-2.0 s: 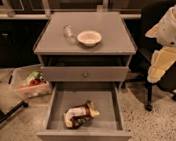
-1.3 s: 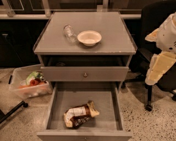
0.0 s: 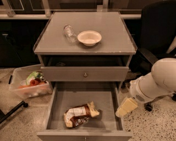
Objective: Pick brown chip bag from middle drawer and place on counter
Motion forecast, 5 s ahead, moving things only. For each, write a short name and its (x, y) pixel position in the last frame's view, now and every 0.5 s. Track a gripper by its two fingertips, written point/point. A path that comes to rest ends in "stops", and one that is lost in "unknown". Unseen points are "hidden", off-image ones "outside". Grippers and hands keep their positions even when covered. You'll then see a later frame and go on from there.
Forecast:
brown chip bag: (80, 115) (80, 115) (80, 115) (80, 115) (80, 115) (80, 115) (80, 115) (80, 115) (81, 115) (82, 115) (84, 114)
robot gripper: (118, 115)/(130, 82) (117, 115)/(130, 83) (108, 114)/(119, 84) (98, 114)/(107, 87) (92, 118)/(99, 89) (87, 121)/(91, 92) (84, 121)/(88, 93) (85, 122)/(89, 96) (86, 123)/(91, 99) (87, 122)/(92, 104) (90, 116)/(93, 104)

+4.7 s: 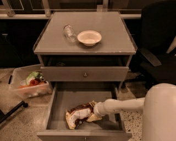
brown chip bag: (82, 115) (84, 113) (85, 112) (86, 109) (86, 104) (87, 91) (89, 84) (94, 75) (105, 54) (114, 27) (114, 18)
robot gripper: (88, 121)/(92, 106) (90, 114)/(93, 103) (92, 111)/(94, 101) (94, 108)/(96, 98) (95, 102)/(97, 92) (96, 89)/(98, 78) (98, 83)/(100, 71) (103, 74)/(105, 63) (114, 54)/(118, 42) (122, 28)/(127, 16) (121, 19)/(127, 7)

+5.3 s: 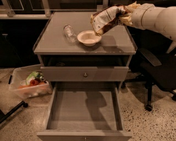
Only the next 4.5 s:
brown chip bag: (112, 18) (111, 16) (104, 9) (91, 11) (92, 12) (99, 13) (106, 13) (117, 11) (117, 12) (117, 13)
robot gripper: (120, 19)/(126, 8) (119, 17)/(125, 6) (113, 11)/(118, 1) (99, 13)/(104, 4) (99, 14)/(103, 6) (105, 15)/(109, 7) (112, 17)/(115, 8) (122, 13)/(126, 6) (123, 12)/(128, 6) (124, 12)/(130, 6)

